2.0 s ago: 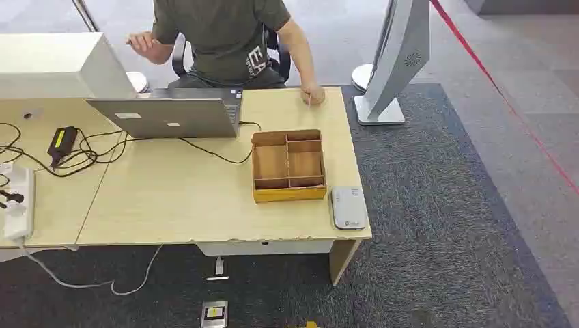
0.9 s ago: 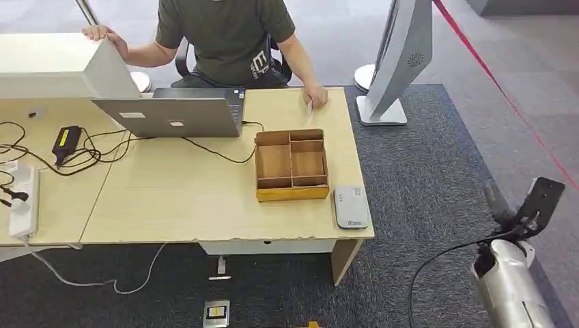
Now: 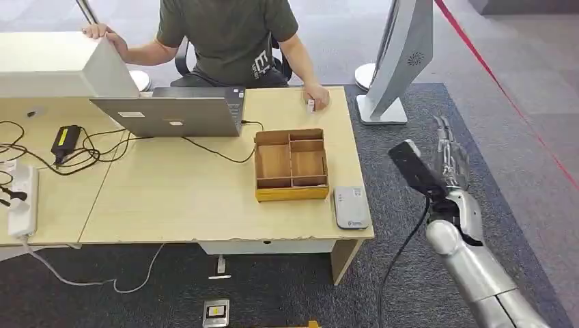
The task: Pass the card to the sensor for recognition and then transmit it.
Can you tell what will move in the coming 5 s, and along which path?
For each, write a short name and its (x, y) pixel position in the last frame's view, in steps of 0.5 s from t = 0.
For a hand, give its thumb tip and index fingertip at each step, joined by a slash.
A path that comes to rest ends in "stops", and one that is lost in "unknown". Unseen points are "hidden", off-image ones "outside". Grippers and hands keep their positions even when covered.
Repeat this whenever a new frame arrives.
white card: (310, 105) (304, 90) (317, 92) (336, 118) (346, 140) (357, 141) (364, 140) hidden hidden hidden hidden
human hand on the left: (105, 34) (106, 34) (106, 34) (105, 34) (105, 34) (105, 34) (126, 36) (180, 42) (233, 49) (266, 52) (268, 52)
human hand on the right: (307, 101)/(317, 109) (301, 90)/(305, 97) (304, 90)/(320, 93) (323, 110)/(339, 112) (336, 130)/(348, 132) (344, 133)/(360, 134) (335, 131)/(350, 130) (306, 117)/(319, 121) (278, 104)/(288, 111) (260, 96)/(269, 106) (260, 95)/(269, 106)
robot hand: (425, 159)/(437, 117) (378, 164)/(384, 102) (359, 154)/(358, 96) (345, 150)/(352, 98) (347, 153)/(354, 105) (360, 149)/(363, 123) (360, 147)/(360, 132) (358, 153)/(358, 139) (356, 159)/(355, 146) (360, 167)/(359, 153) (373, 177)/(372, 163)

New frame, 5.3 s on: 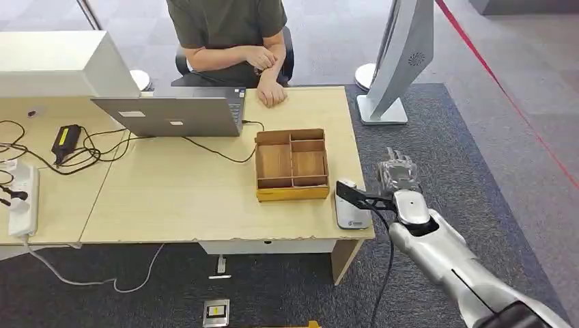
human hand on the left: (269, 52) (270, 51) (270, 51) (270, 51) (269, 51) (269, 49) (269, 50) (271, 48) (271, 49) (271, 43) (248, 65)
robot hand: (381, 183)/(380, 169) (375, 187)/(374, 170) (362, 190)/(362, 175) (353, 197)/(352, 184) (353, 199)/(351, 187) (361, 197)/(360, 184) (357, 202)/(357, 190) (350, 207)/(349, 196) (349, 207)/(348, 196) (354, 204)/(353, 192) (356, 171)/(354, 157)

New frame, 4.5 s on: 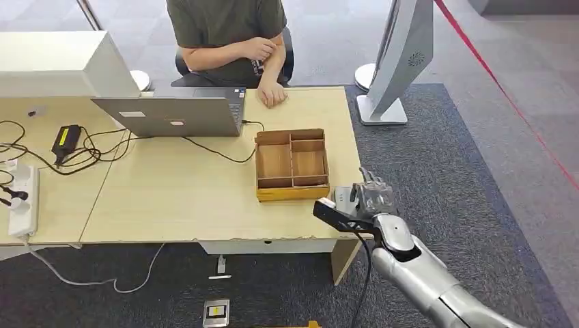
human hand on the left: (271, 43) (248, 65) (206, 69) (137, 45) (110, 36) (111, 36) stops
human hand on the right: (260, 95)/(269, 106) (260, 95)/(269, 106) (267, 99)/(276, 110) (284, 108)/(295, 119) (285, 110)/(296, 120) (275, 106)/(284, 116) (265, 103)/(273, 111) (265, 101)/(272, 110) (267, 100)/(275, 109) (269, 99)/(277, 108) (265, 93)/(280, 114)
robot hand: (354, 204)/(353, 192) (356, 171)/(354, 157) (347, 145)/(344, 130) (321, 129)/(318, 115) (301, 126)/(298, 110) (284, 132)/(282, 112) (268, 137)/(266, 114) (289, 147)/(295, 118) (320, 158)/(336, 123) (350, 169)/(376, 128) (351, 201)/(384, 145)

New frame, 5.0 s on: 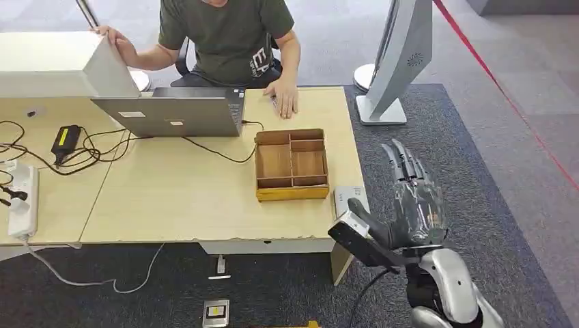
robot hand: (351, 201)/(384, 145) (337, 209)/(372, 161) (328, 208)/(355, 158) (320, 206)/(338, 154) (312, 204)/(323, 152) (305, 203)/(311, 155) (299, 202)/(300, 157) (298, 201)/(297, 160) (301, 200)/(298, 161) stops

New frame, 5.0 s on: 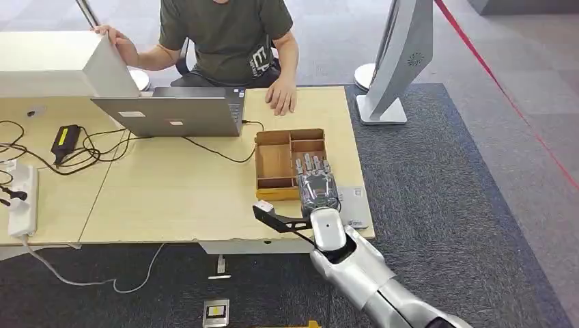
robot hand: (301, 196)/(299, 160) (301, 196)/(299, 161) (301, 196)/(299, 161) (301, 196)/(299, 162) (301, 196)/(299, 162) (320, 196)/(319, 162) (323, 194)/(322, 161) (324, 193)/(322, 160) (317, 192)/(314, 161) (311, 192)/(309, 166) (308, 192)/(306, 180)

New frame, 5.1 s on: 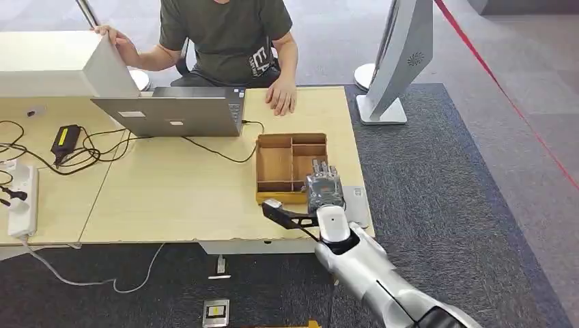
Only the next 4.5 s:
human hand on the right: (267, 101)/(272, 109) (267, 101)/(272, 109) (267, 101)/(272, 109) (266, 101)/(272, 109) (266, 101)/(271, 109) (269, 85)/(278, 92) (261, 106)/(275, 111) (274, 112)/(284, 119) (279, 102)/(289, 110) (279, 81)/(284, 88)
robot hand: (308, 192)/(306, 182) (306, 194)/(302, 187) (306, 194)/(302, 186) (300, 168)/(297, 155) (295, 143)/(291, 125) (291, 133)/(289, 115) (271, 121)/(268, 104) (272, 127)/(269, 109) (275, 136)/(274, 98) (298, 135)/(311, 84)

